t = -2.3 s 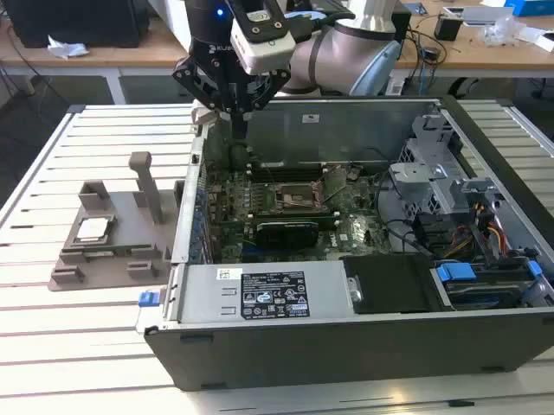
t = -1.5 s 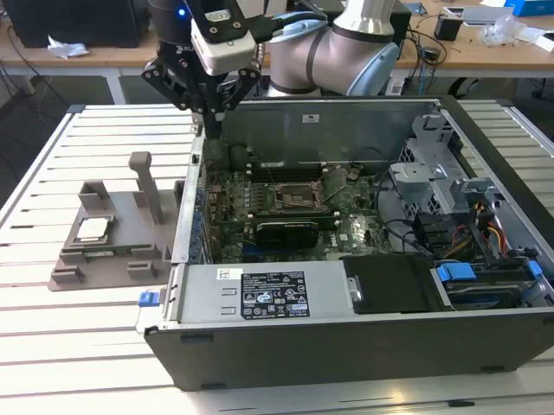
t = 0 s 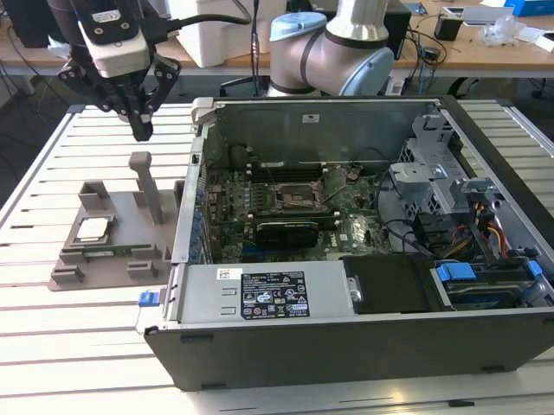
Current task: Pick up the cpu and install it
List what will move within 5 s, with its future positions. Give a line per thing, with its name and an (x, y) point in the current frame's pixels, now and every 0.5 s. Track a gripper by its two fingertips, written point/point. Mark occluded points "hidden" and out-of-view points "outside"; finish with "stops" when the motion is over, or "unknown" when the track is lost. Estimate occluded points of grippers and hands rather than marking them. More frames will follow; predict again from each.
gripper: (146, 138)/(145, 138) (129, 138)/(128, 138) (115, 139)/(115, 139) (99, 139)/(98, 139) (86, 139)/(85, 139) (72, 140)/(72, 140) (52, 140)/(52, 140) (40, 141)/(40, 141) (30, 141)/(30, 141) (26, 141)/(25, 141) (25, 141)/(24, 141)

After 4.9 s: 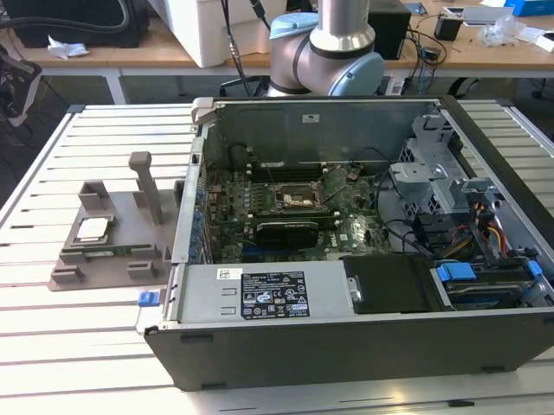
gripper: (25, 141)/(24, 141) (28, 141)/(21, 141) (43, 139)/(3, 139) (43, 142)/outside (45, 145)/outside (47, 149)/(1, 150) (49, 153)/(4, 154) (52, 159)/(7, 160) (54, 163)/(10, 164) (57, 167)/(13, 168) (60, 172)/(16, 173)

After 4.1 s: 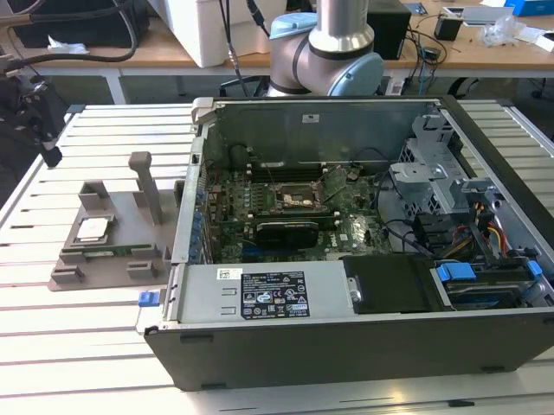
gripper: (55, 163)/(10, 164) (58, 168)/(14, 169) (61, 173)/(17, 174) (64, 181)/(22, 182) (69, 188)/(27, 189) (72, 193)/(32, 194) (75, 198)/(35, 199) (79, 203)/(39, 204) (81, 203)/(41, 207) (85, 206)/(45, 210) (86, 209)/(47, 213)

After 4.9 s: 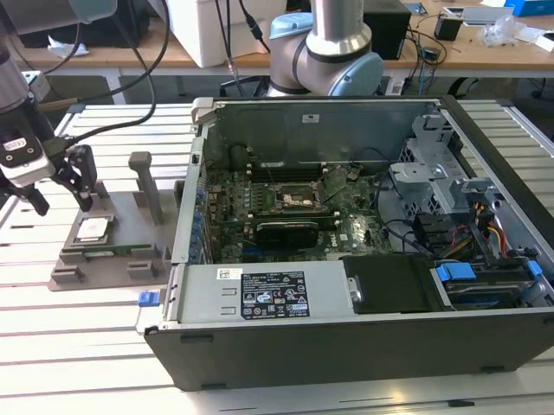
gripper: (86, 208)/(47, 212) (89, 213)/(50, 216) (93, 218)/(55, 222) (98, 221)/(60, 225) (103, 222)/(66, 226) (107, 222)/(72, 225) (108, 224)/(73, 228) (108, 227)/(74, 230) (109, 229)/(75, 232) stops

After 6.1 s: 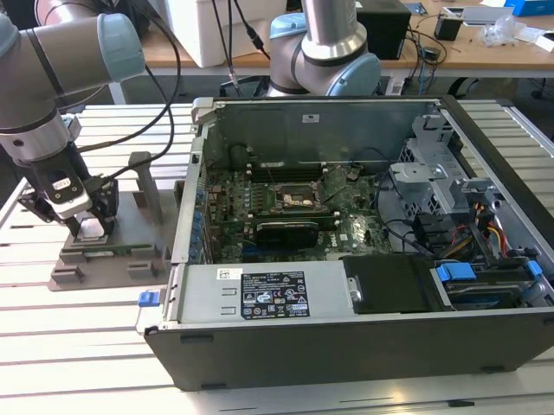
silver square CPU chip: (92, 228) (91, 226) (89, 223) (87, 219) (84, 215) (80, 210) (77, 204) (74, 199) (71, 194) (66, 185) (62, 176)
gripper: (107, 231)/(79, 233) (106, 230)/(79, 233) (104, 226)/(76, 229) (103, 223)/(74, 225) (100, 217)/(71, 219) (97, 211)/(67, 214) (95, 207)/(65, 210) (92, 202)/(62, 204) (89, 195)/(58, 198) (86, 189)/(54, 191) (82, 181)/(49, 183)

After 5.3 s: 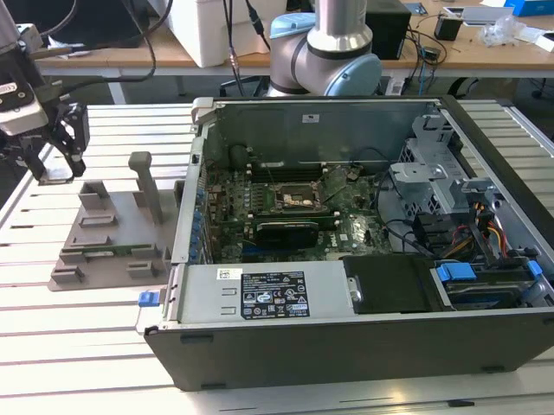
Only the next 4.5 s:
silver square CPU chip: (59, 171) (50, 156) (44, 146) (37, 135) (37, 132) (48, 130) (69, 130) (93, 129) (113, 128) (131, 128)
gripper: (78, 174)/(45, 176) (71, 159)/(36, 162) (66, 149)/(30, 151) (60, 138)/(24, 140) (58, 135)/(22, 137) (69, 134)/(32, 137) (96, 134)/(60, 137) (121, 134)/(85, 136) (140, 133)/(105, 136) (151, 133)/(116, 136)

